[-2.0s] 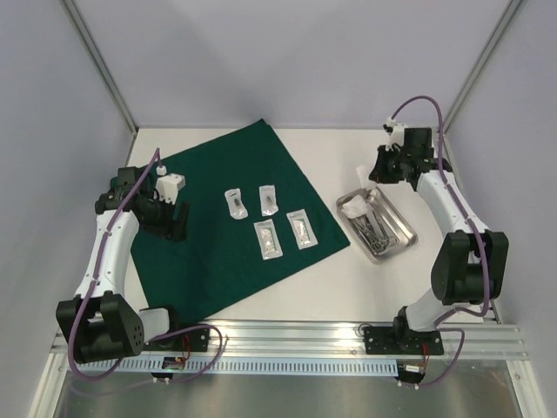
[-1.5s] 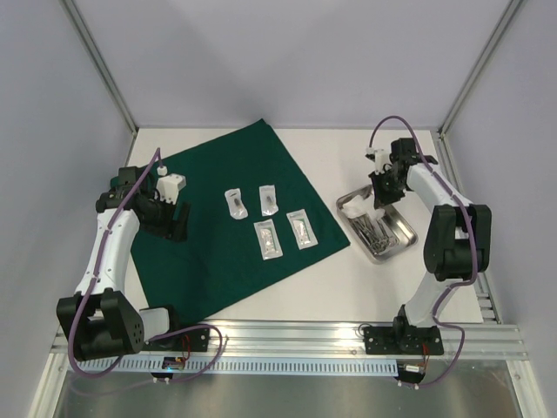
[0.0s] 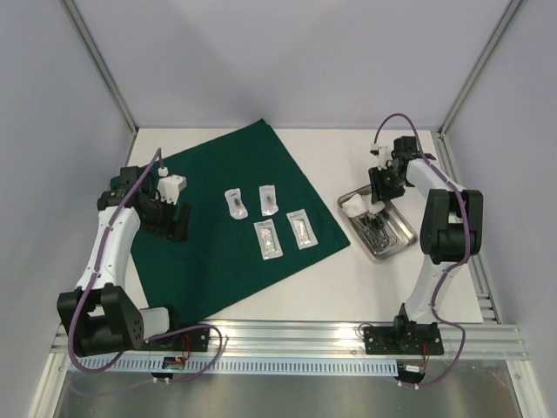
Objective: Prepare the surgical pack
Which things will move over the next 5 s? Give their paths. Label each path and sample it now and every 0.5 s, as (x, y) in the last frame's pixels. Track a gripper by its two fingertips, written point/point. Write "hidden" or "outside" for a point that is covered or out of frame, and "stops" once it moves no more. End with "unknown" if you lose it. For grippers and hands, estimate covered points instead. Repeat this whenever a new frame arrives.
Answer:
long sealed packet: (268, 239) (268, 239) (268, 239) (268, 239) (263, 242) (261, 242) (270, 233) (312, 218) (369, 223) (373, 233) (371, 232)
robot's right gripper: (373, 201)/(382, 200) (379, 185)/(389, 184) (301, 195)/(314, 192) (272, 234)/(285, 231) (262, 234)/(273, 232) (262, 236)/(262, 236) (265, 232)/(265, 232) (317, 207)/(317, 207) (373, 213)/(373, 213) (371, 221)/(371, 221) (369, 220)/(372, 220)

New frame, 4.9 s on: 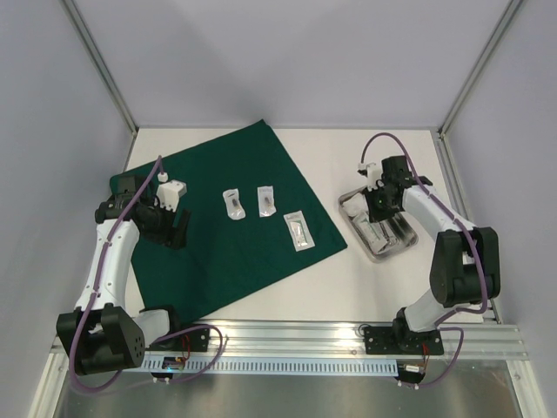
long sealed packet: (299, 231) (299, 231) (299, 231) (294, 231) (290, 232) (288, 233) (286, 233) (287, 233) (287, 232) hidden hidden
robot's right gripper: (370, 220)/(370, 220) (359, 207)/(373, 204) (301, 230)/(314, 228) (292, 230)/(303, 228) (290, 227)/(296, 227) (282, 239)/(294, 230) (286, 241)/(294, 232) (284, 241)/(292, 231) (285, 237)/(287, 234) (289, 231)/(289, 231) (315, 207)/(315, 207)

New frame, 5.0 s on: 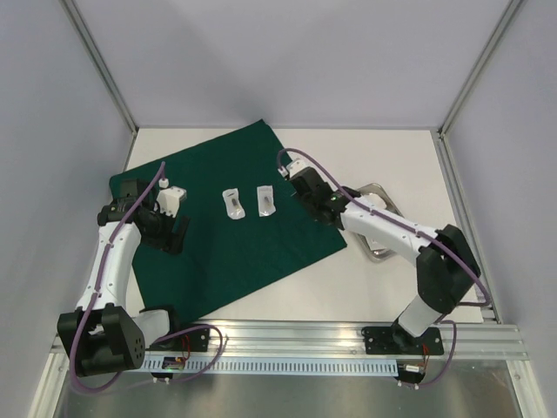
small rounded pouch: (233, 204) (233, 204) (233, 204) (233, 204) (233, 204) (233, 204) (232, 204) (245, 206) (344, 214) (384, 221) (390, 226)
robot's right gripper: (318, 205)/(318, 205) (368, 209)/(368, 209) (368, 228)/(368, 228) (357, 220)/(371, 212) (268, 194)/(282, 190) (231, 199)/(242, 199) (229, 205)/(235, 205) (236, 202)/(236, 202) (352, 191)/(352, 191) (391, 219)/(391, 219) (386, 225)/(390, 222)

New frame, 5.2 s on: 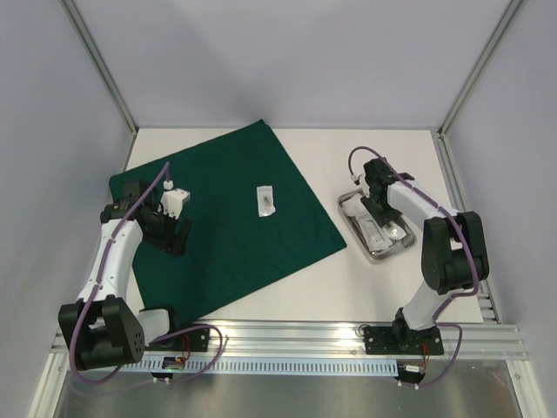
small rectangular pouch: (265, 201) (265, 201) (265, 201) (267, 200) (281, 197) (381, 224) (388, 226) (387, 225) (387, 225) (387, 225) (383, 221)
robot's right gripper: (386, 225)/(395, 219) (314, 190)/(329, 186) (269, 204)/(280, 204) (264, 199)/(269, 199) (277, 196)/(277, 196) (381, 214)/(381, 214) (388, 223)/(388, 223) (387, 217)/(398, 211) (348, 228)/(358, 223) (349, 232)/(354, 230) (352, 239)/(355, 238)

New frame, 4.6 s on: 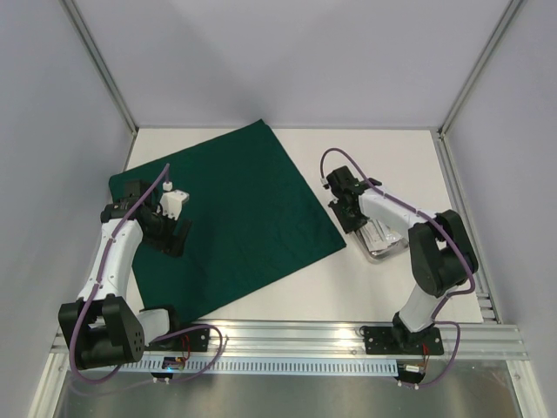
white gauze pad: hidden hidden hidden hidden hidden (211, 214) hidden (210, 217) (210, 217) (224, 217) (256, 218)
long sealed packet: (372, 232) (366, 227) (361, 222) (356, 218) (293, 213) hidden (231, 239) (231, 239) (231, 239) (245, 238) (281, 238)
long sealed packet: (373, 232) (368, 227) (363, 222) (358, 217) (295, 212) hidden (231, 238) (231, 238) (231, 238) (245, 237) (281, 237)
small rounded pouch: (390, 226) (384, 221) (378, 216) (372, 211) hidden (239, 219) hidden (239, 221) (239, 221) (254, 220) (288, 219)
small rectangular pouch: (387, 225) (382, 220) (376, 215) (370, 210) (316, 203) (238, 219) hidden (238, 220) (238, 220) (252, 219) (285, 218)
steel instrument tray: (375, 223) (369, 217) (363, 211) (357, 206) (293, 200) (244, 217) (225, 226) (224, 227) (224, 227) (239, 227) (273, 227)
green surgical drape: (220, 219) (220, 219) (220, 219) (220, 219) (220, 219) (220, 219) (220, 219) (220, 219) (220, 219) (232, 220) (260, 222)
robot's left gripper: (159, 246)/(182, 255) (159, 246)/(182, 255) (159, 246)/(182, 256) (159, 246)/(182, 255) (153, 252)/(177, 261) (124, 267)/(150, 268) (130, 263)/(153, 264) (154, 241)/(175, 246) stops
robot's right gripper: (349, 232)/(354, 230) (351, 240)/(353, 239) (352, 240)/(352, 240) (338, 220)/(338, 220) (279, 218)/(279, 218) (226, 249)/(226, 248) (199, 257)/(204, 241) (281, 219)/(298, 211) (325, 241)/(342, 241) (334, 236)/(334, 236) (389, 222)/(390, 223)

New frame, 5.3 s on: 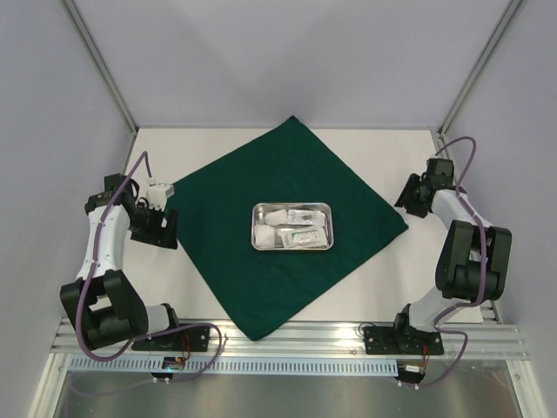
white gauze pad: (276, 218) (276, 218) (273, 218) (257, 221) (253, 220) (252, 219) (252, 219) (252, 219) (252, 219) (252, 219) hidden
long sealed packet: (304, 238) (304, 238) (300, 239) (282, 244) (276, 243) (275, 243) (275, 243) (275, 243) (275, 243) (275, 243) hidden
long sealed packet: (304, 237) (304, 237) (300, 238) (283, 244) (277, 243) (276, 243) (276, 243) (276, 243) (276, 243) (276, 243) hidden
small rounded pouch: (308, 218) (308, 218) (305, 219) (289, 225) (285, 225) (284, 225) (284, 225) (284, 225) (284, 225) (284, 225) hidden
small rectangular pouch: (305, 218) (305, 218) (301, 219) (286, 224) (281, 224) (280, 224) (280, 224) (280, 224) (280, 224) (280, 224) hidden
steel instrument tray: (292, 226) (292, 226) (288, 228) (271, 232) (266, 231) stops
green surgical drape: (278, 223) (278, 223) (278, 223) (278, 223) (278, 223) (278, 223) (278, 223) (278, 223) (278, 223) (278, 220) (279, 212)
robot's left gripper: (156, 244)/(177, 249) (156, 244)/(177, 249) (157, 247)/(178, 253) (157, 247)/(178, 252) (157, 248)/(178, 253) (154, 248)/(176, 253) (145, 265)/(171, 273) (133, 277)/(163, 284) (130, 277)/(161, 284) (130, 277)/(161, 284) (137, 255)/(164, 262)
robot's right gripper: (395, 204)/(405, 210) (335, 219)/(347, 221) (321, 232)/(325, 233) (303, 240)/(307, 241) (297, 240)/(302, 242) (294, 224)/(322, 225) (291, 274)/(310, 250) (281, 349)/(287, 314) (252, 348)/(254, 327) (254, 326)/(254, 326) (258, 236)/(258, 236)

